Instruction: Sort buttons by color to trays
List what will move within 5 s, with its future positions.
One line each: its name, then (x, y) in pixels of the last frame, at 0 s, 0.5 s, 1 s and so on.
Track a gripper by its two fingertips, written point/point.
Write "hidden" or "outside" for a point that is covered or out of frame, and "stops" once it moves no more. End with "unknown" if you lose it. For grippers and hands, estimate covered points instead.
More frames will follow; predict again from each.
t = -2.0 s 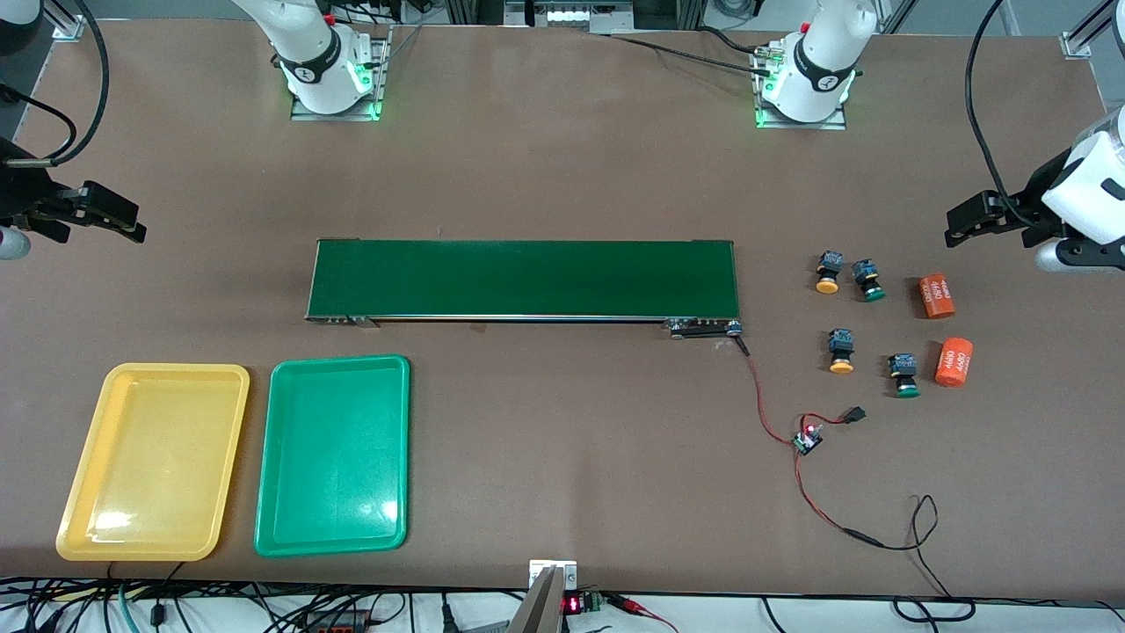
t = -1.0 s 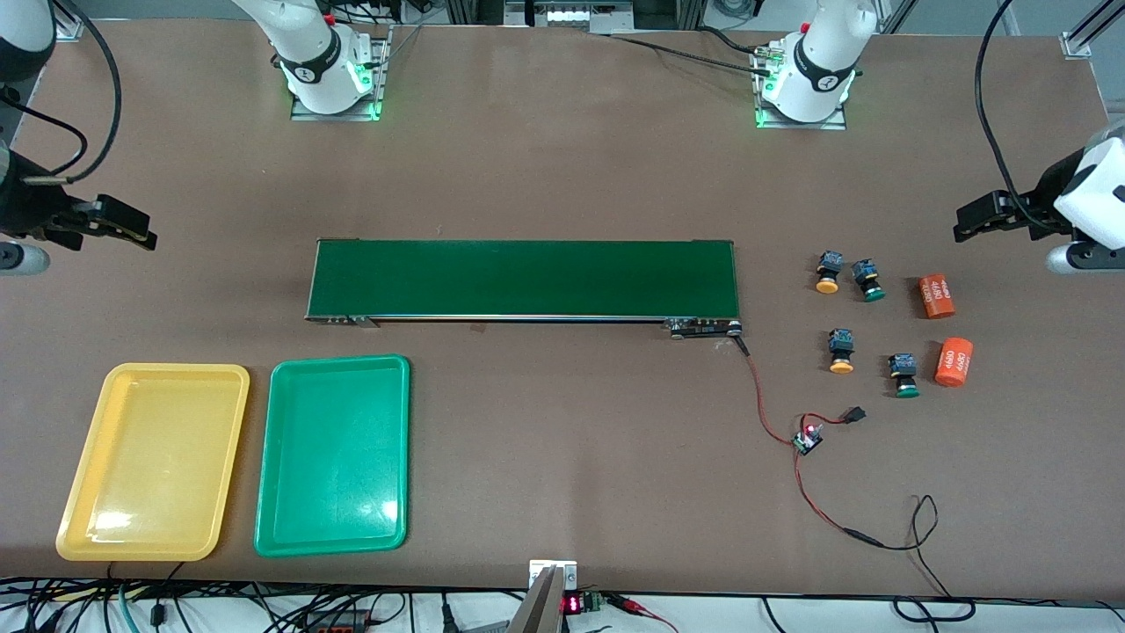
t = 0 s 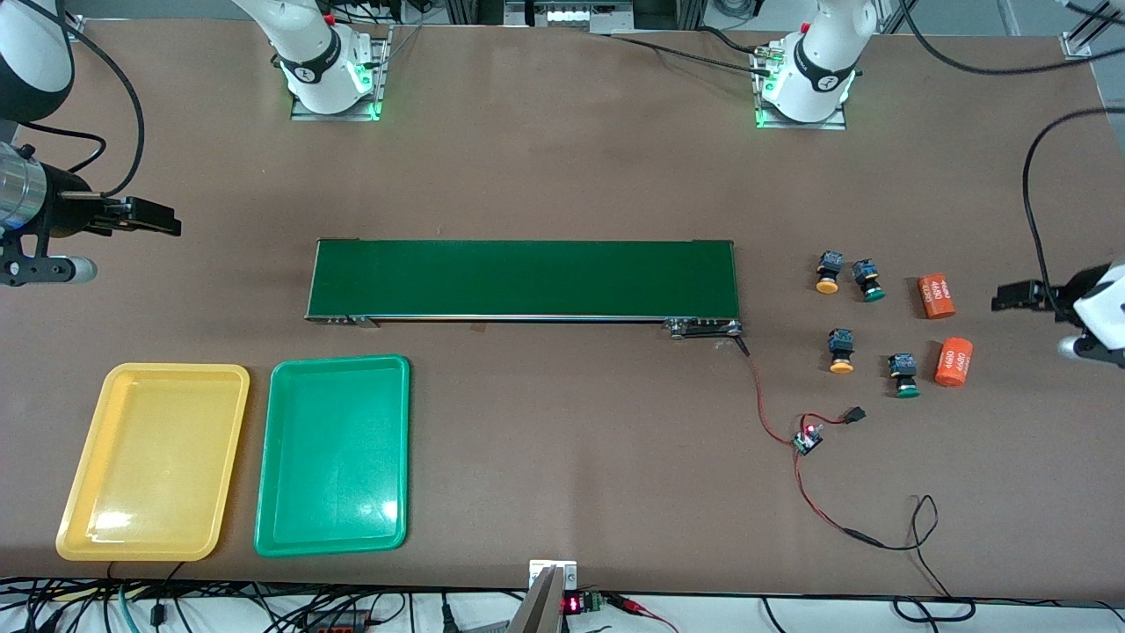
orange cylinder: (953, 360) (953, 360) (953, 360) (952, 361) (951, 363) (951, 349) (887, 317) (803, 302) hidden hidden (680, 271)
robot's left gripper: (994, 305)/(1053, 316) (961, 355)/(1013, 371) (957, 358)/(1006, 376) (948, 356)/(996, 375) (940, 353)/(964, 365) (944, 336)/(967, 352) (891, 295)/(907, 317) (790, 278)/(799, 304) (717, 269)/(717, 295) (699, 262)/(697, 289) (735, 237)/(734, 287)
robot's right gripper: (113, 230)/(176, 230) (113, 228)/(177, 228) (114, 228)/(177, 228) (114, 227)/(177, 227) (128, 215)/(189, 215) (161, 199)/(219, 198) (177, 187)/(233, 186) (230, 206)/(287, 207) (313, 211)/(368, 212) stops

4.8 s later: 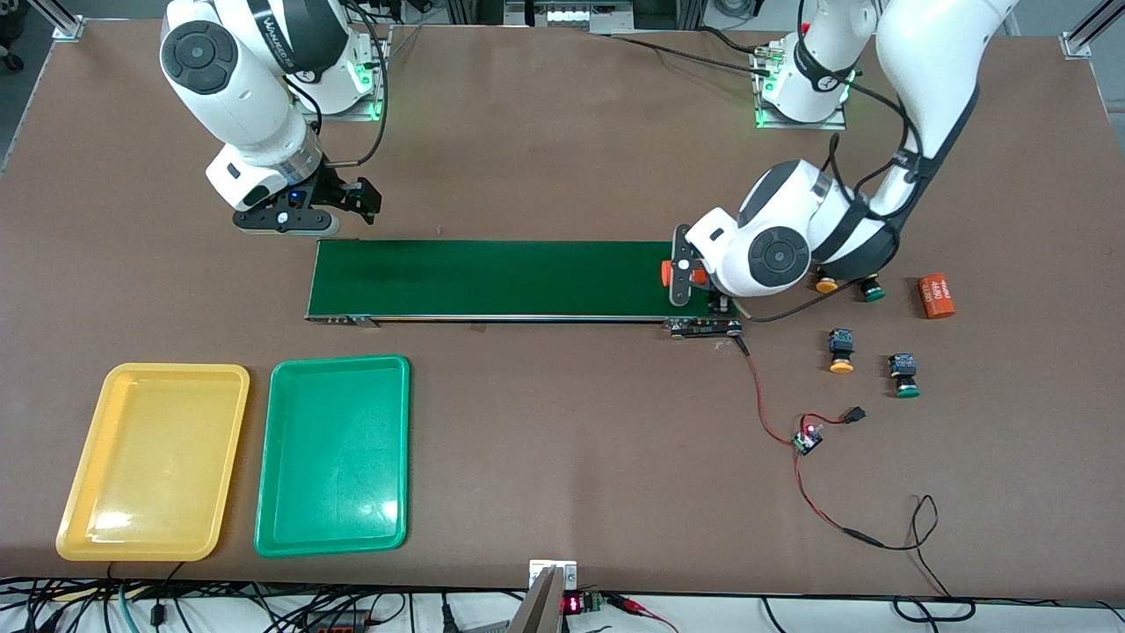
orange cylinder: (684, 274) (674, 266) (662, 266) (652, 269) (641, 270) (629, 269) (617, 269) (606, 270) (595, 271) (585, 271) (576, 271)
orange cylinder: (935, 295) (935, 295) (935, 295) (935, 295) (935, 295) (935, 295) (935, 295) (935, 295) (935, 295) (920, 294) (903, 292)
robot's left gripper: (713, 251)/(710, 295) (791, 238)/(798, 290) (903, 252)/(939, 298) (951, 302)/(1005, 334) (967, 316)/(1028, 319) (971, 329)/(1020, 323) (942, 311)/(983, 304) (919, 304)/(957, 298) (914, 296)/(940, 295) (928, 292)/(951, 293) (890, 281)/(914, 291)
robot's right gripper: (313, 218)/(368, 220) (311, 219)/(366, 221) (308, 220)/(363, 222) (302, 222)/(358, 224) (301, 221)/(356, 224) (297, 222)/(352, 225) (291, 222)/(346, 227) stops

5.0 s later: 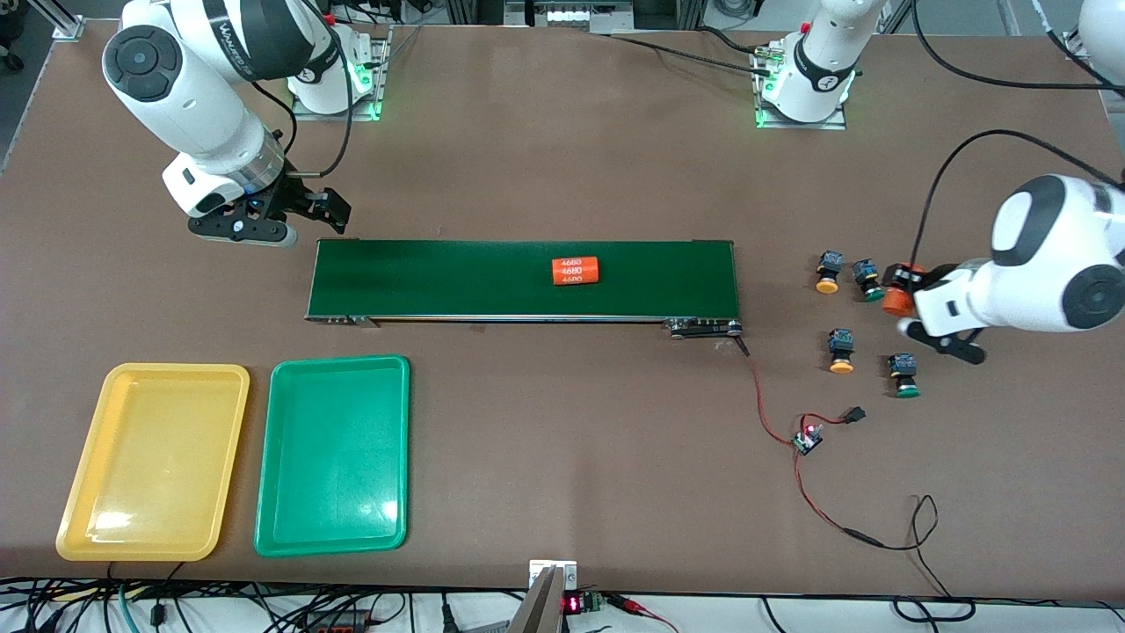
orange cylinder: (575, 271) (564, 271) (553, 271) (541, 271) (531, 271) (520, 271) (510, 271) (498, 271) (488, 271) (477, 271) (465, 270)
orange cylinder: (902, 292) (789, 282) (682, 273) (674, 277) (664, 276) (653, 274) (642, 273) (632, 274) (621, 274) (609, 274) (597, 274)
robot's left gripper: (885, 281)/(908, 291) (772, 269)/(790, 287) (685, 255)/(697, 277) (674, 264)/(681, 288) (700, 246)/(716, 289) (726, 255)/(773, 284) (820, 294)/(886, 307) (850, 323)/(917, 325) (854, 349)/(912, 338) (856, 372)/(907, 367) (827, 349)/(874, 351)
robot's right gripper: (284, 224)/(339, 229) (284, 224)/(338, 229) (288, 223)/(343, 228) (306, 227)/(360, 231) (306, 228)/(361, 231) (308, 227)/(362, 231) (333, 223)/(386, 226) (352, 230)/(405, 230) stops

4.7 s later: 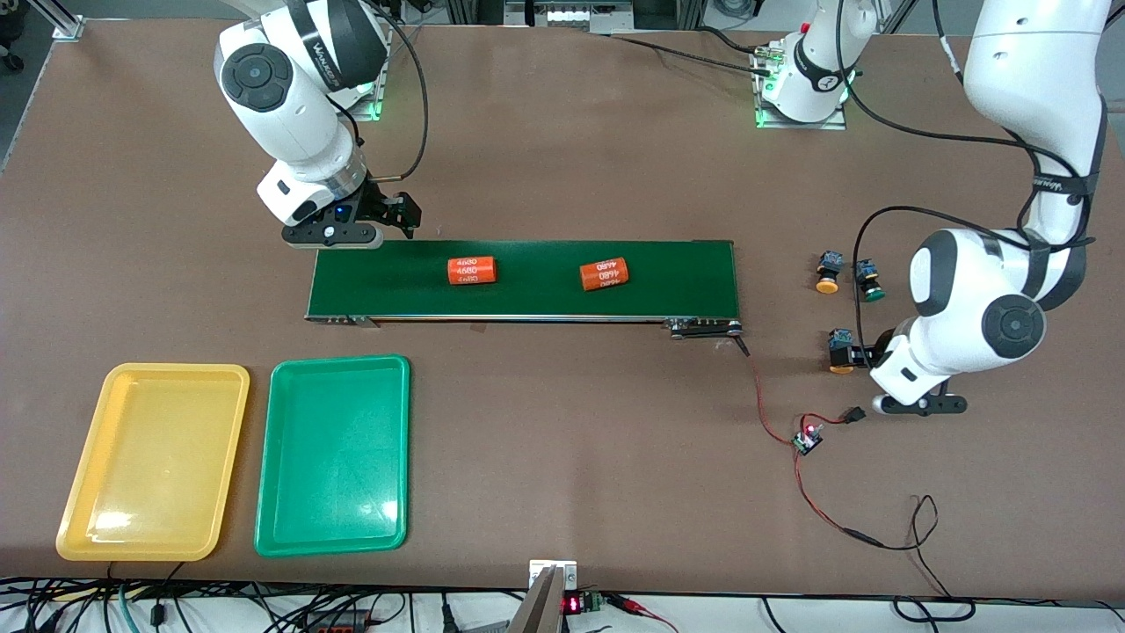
orange cylinder: (471, 271) (459, 270) (448, 270) (436, 269) (426, 269) (415, 269) (404, 269) (394, 269) (382, 269) (371, 269) (361, 269)
orange cylinder: (603, 274) (591, 274) (580, 274) (568, 274) (557, 274) (547, 274) (536, 274) (525, 274) (514, 274) (503, 274) (491, 274)
yellow push button: (840, 350) (840, 350) (840, 350) (840, 350) hidden hidden hidden hidden hidden (633, 287) (623, 287)
robot's left gripper: (838, 362)/(887, 361) (822, 342)/(868, 345) (815, 340)/(853, 342) (828, 340)/(848, 342) (751, 315)/(771, 322) (675, 271)/(696, 275) (655, 274)/(683, 280) (706, 292)/(757, 294) (816, 292)/(870, 293) (814, 265)/(863, 270) (808, 265)/(854, 272)
robot's right gripper: (354, 234)/(408, 235) (354, 234)/(408, 235) (354, 234)/(408, 235) (354, 234)/(407, 235) (351, 235)/(405, 236) (344, 235)/(397, 237) (343, 234)/(397, 236) (344, 234)/(397, 236) (361, 228)/(413, 231) (386, 225)/(438, 229) (388, 225)/(441, 228)

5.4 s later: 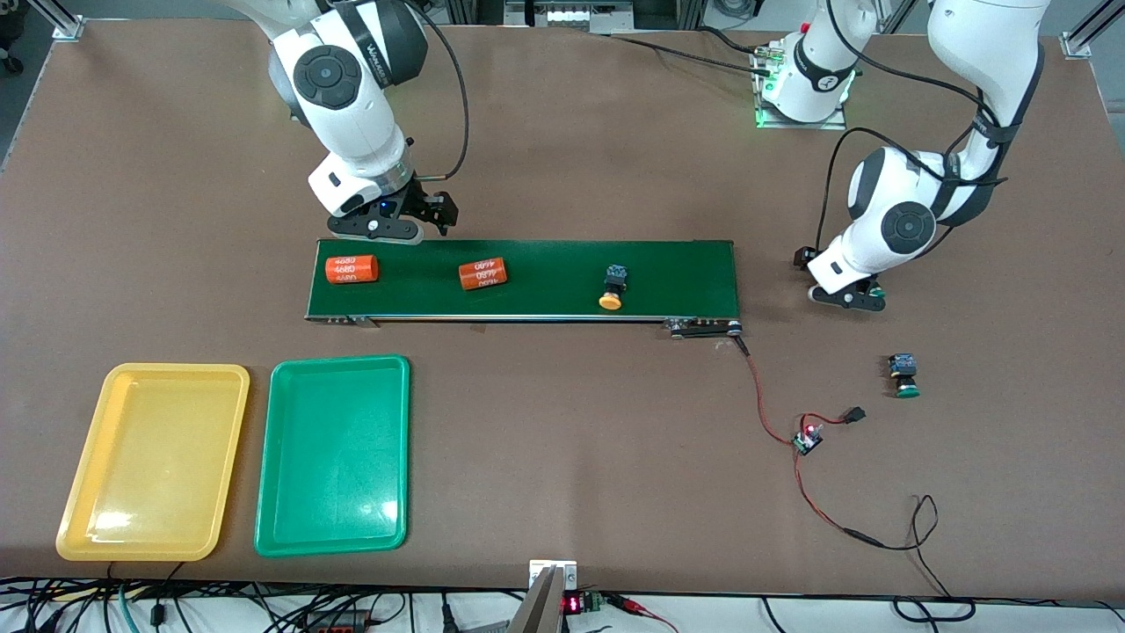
orange cylinder: (352, 269) (338, 269) (326, 267) (313, 267) (265, 285) (258, 288) stops
orange cylinder: (482, 274) (470, 274) (457, 274) (445, 274) (433, 274) (421, 274) (410, 274) (397, 274) (385, 274) (373, 274) (362, 274)
yellow push button: (613, 287) (600, 287) (588, 287) (575, 287) (563, 287) (551, 287) (538, 287) (526, 287) (513, 288) (503, 289) (498, 292)
yellow push button: hidden hidden hidden hidden hidden hidden (657, 280) (645, 280) (633, 280) (621, 280) (610, 280)
robot's left gripper: (803, 266)/(843, 272) (814, 268)/(833, 271) (786, 279)/(807, 285) (691, 266)/(712, 269) (668, 272)/(696, 273) (720, 281)/(772, 279) (851, 303)/(905, 300) (862, 298)/(911, 291) (853, 292)/(896, 284) (860, 284)/(881, 281) (859, 271)/(875, 268)
robot's right gripper: (390, 227)/(442, 232) (396, 235)/(447, 240) (417, 235)/(468, 237) (420, 237)/(470, 239) (418, 238)/(468, 241) (411, 242)/(462, 245) (424, 244)/(474, 249) (453, 256)/(501, 264) (486, 270)/(533, 281) (474, 284)/(520, 296) (481, 292)/(514, 301)

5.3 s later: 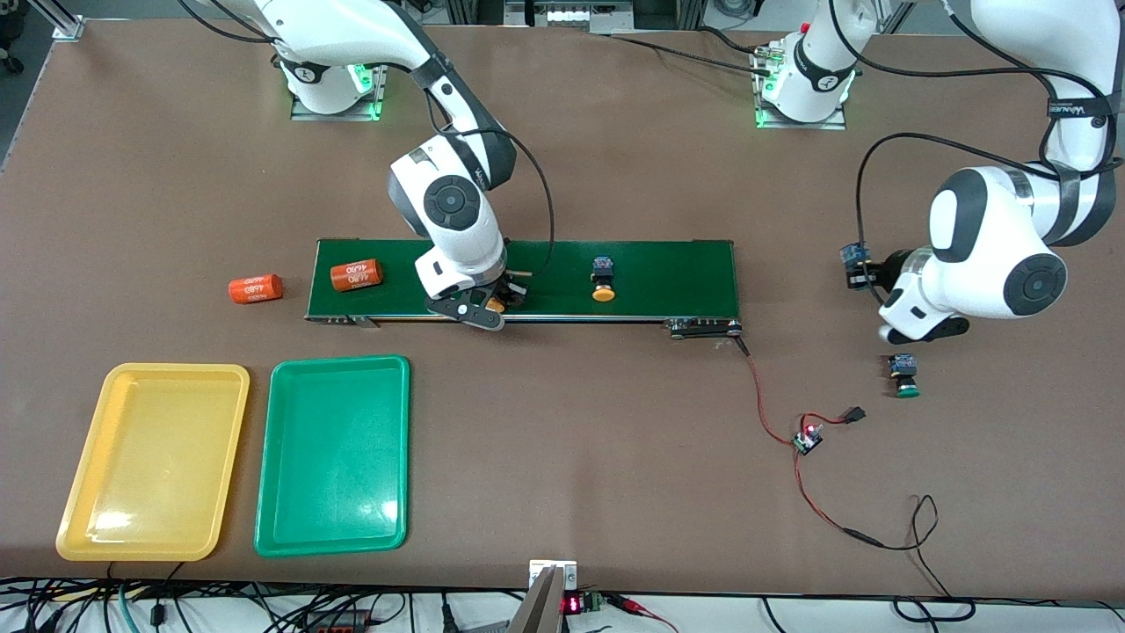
orange cylinder: (355, 274) (344, 276) (333, 276) (322, 277) (307, 277) (280, 305) (269, 329) (271, 339) (273, 349) stops
yellow push button: (494, 294) (433, 319) (316, 345) (224, 356) (144, 371) (121, 392) (124, 407) (124, 420) (123, 434) stops
yellow push button: (603, 280) (591, 280) (580, 280) (568, 280) (556, 280) (543, 280) (531, 280) (519, 280) (508, 280) (495, 280) (485, 280)
green push button: (858, 265) (746, 270) (696, 282) (677, 286) (667, 287) (654, 287) (642, 287) (630, 287) (618, 287) (606, 287) (596, 287)
green push button: (903, 375) (903, 375) (903, 375) (903, 375) (903, 375) (903, 375) (900, 372) (895, 368) (890, 364) (829, 334) (751, 297)
robot's left gripper: (845, 273)/(862, 270) (729, 278)/(747, 278) (682, 285)/(707, 284) (718, 299)/(769, 293) (856, 331)/(915, 326) (899, 364)/(953, 370) (895, 372)/(944, 379) (876, 365)/(912, 366) (886, 369)/(905, 369) (829, 310)/(848, 313) (707, 278)/(728, 276)
robot's right gripper: (489, 301)/(504, 305) (420, 326)/(439, 328) (305, 361)/(324, 360) (234, 368)/(253, 366) (120, 384)/(141, 381) (113, 401)/(134, 397) (106, 408)/(150, 402) (119, 389)/(176, 382) (226, 325)/(280, 328) (327, 287)/(378, 291) (402, 275)/(452, 280)

